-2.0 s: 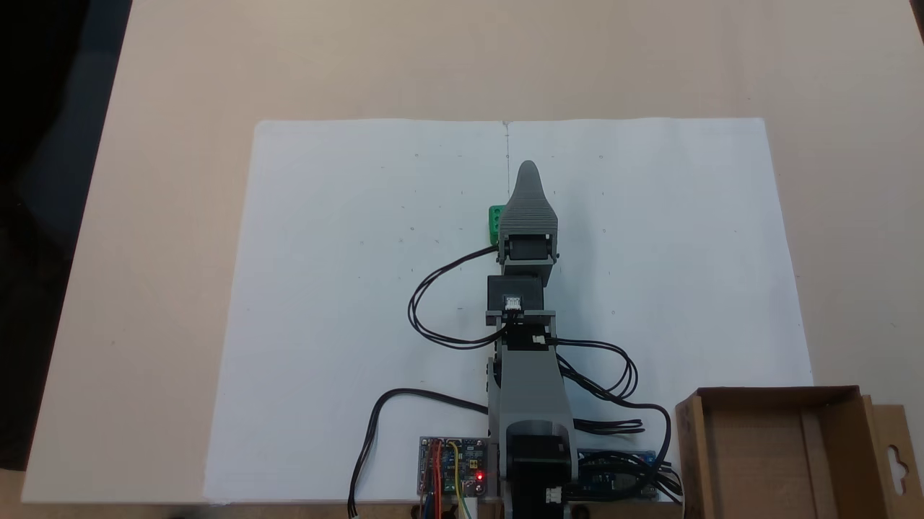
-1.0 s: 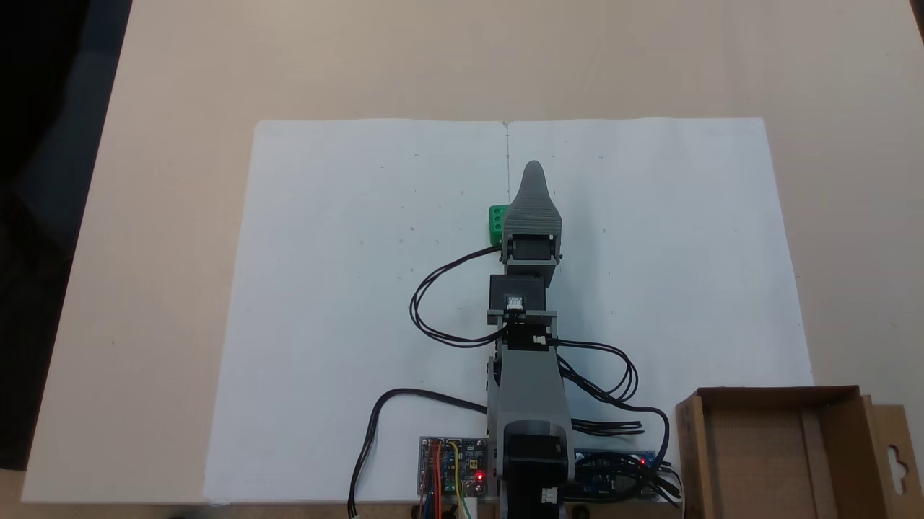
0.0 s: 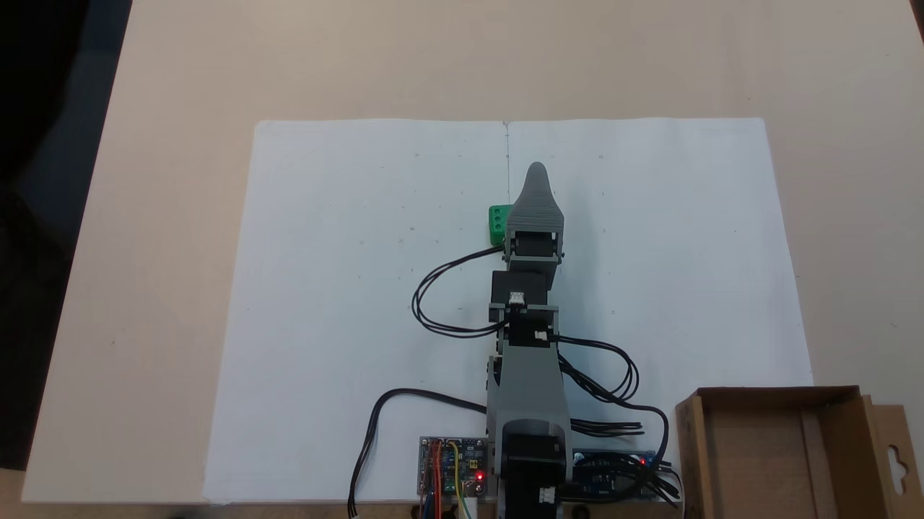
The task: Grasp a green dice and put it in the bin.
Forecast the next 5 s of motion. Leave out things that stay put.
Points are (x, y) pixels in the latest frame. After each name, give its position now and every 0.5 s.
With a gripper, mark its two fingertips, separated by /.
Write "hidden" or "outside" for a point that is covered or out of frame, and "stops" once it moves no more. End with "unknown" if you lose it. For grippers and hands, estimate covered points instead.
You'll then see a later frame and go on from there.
gripper: (539, 160)/(529, 186) (547, 114)/(537, 157) (511, 157)/(500, 208) (499, 166)/(490, 216) (497, 161)/(488, 209) (496, 160)/(487, 206) (493, 170)/(491, 215) (506, 174)/(502, 218) (505, 179)/(501, 221) (501, 180)/(498, 221) (509, 185)/(504, 225)

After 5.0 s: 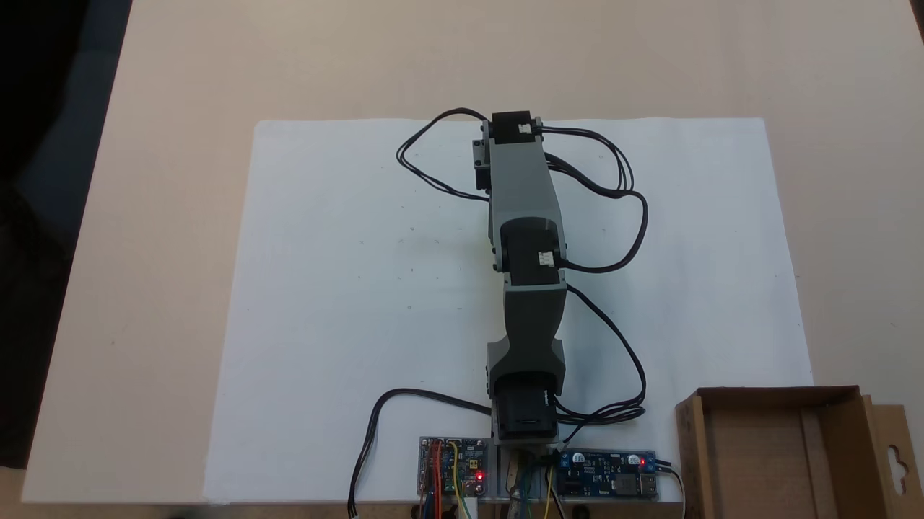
gripper: (509, 185)/(504, 225) (513, 182)/(508, 223) (514, 184)/(507, 226) (501, 186)/(496, 228) (498, 187)/(494, 227) (498, 189)/(494, 226) (504, 187)/(499, 223) (503, 206)/(499, 229) (504, 204)/(501, 226) (567, 140)/(557, 164) (714, 143)/(693, 165)

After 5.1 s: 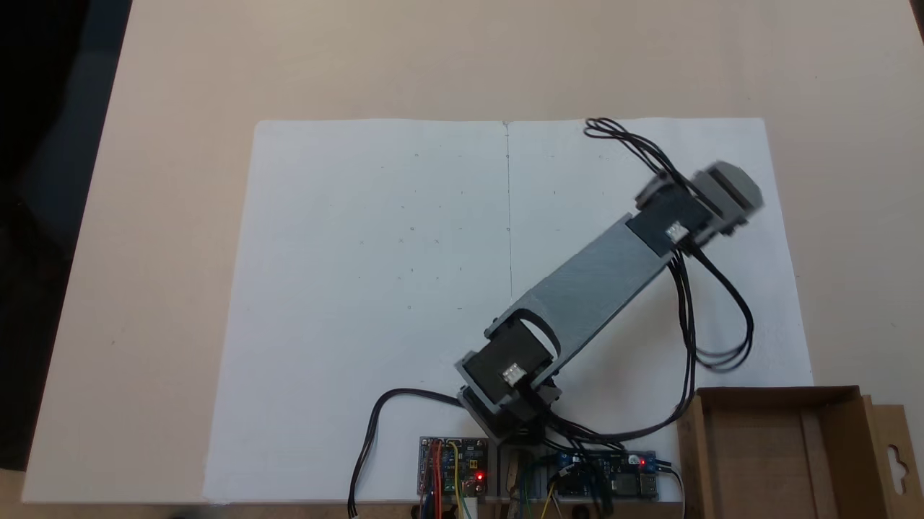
green dice: hidden hidden hidden hidden hidden (804, 485) (795, 516) stops
gripper: (765, 178)/(740, 197) (847, 306)/(812, 313) (821, 368)/(786, 370) (819, 424)/(783, 424) (849, 450)/(813, 448) (875, 453)/(806, 450) (899, 339)/(830, 353) (796, 137)/(750, 181) (629, 70)/(610, 123) (545, 132)/(537, 180) (532, 152)/(526, 196)

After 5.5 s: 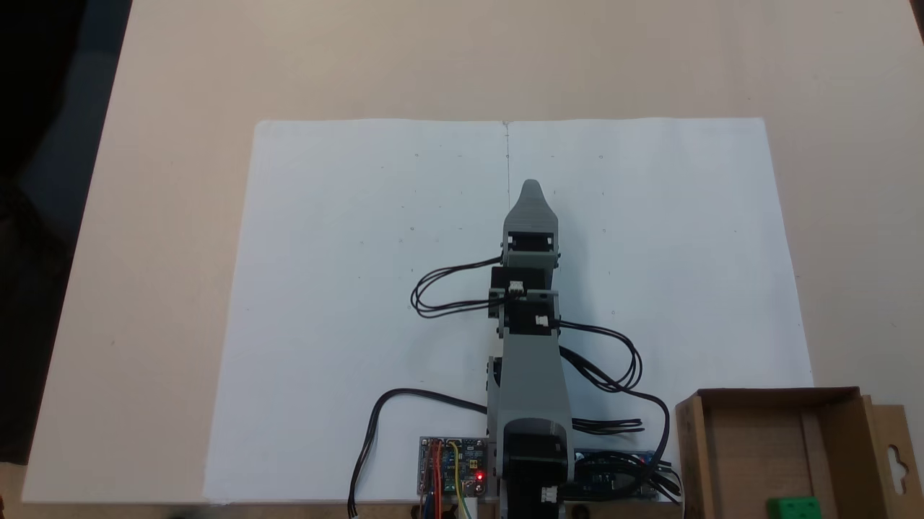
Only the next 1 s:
gripper: (529, 171)/(523, 210) (530, 177)/(524, 207) (534, 165)/(527, 187)

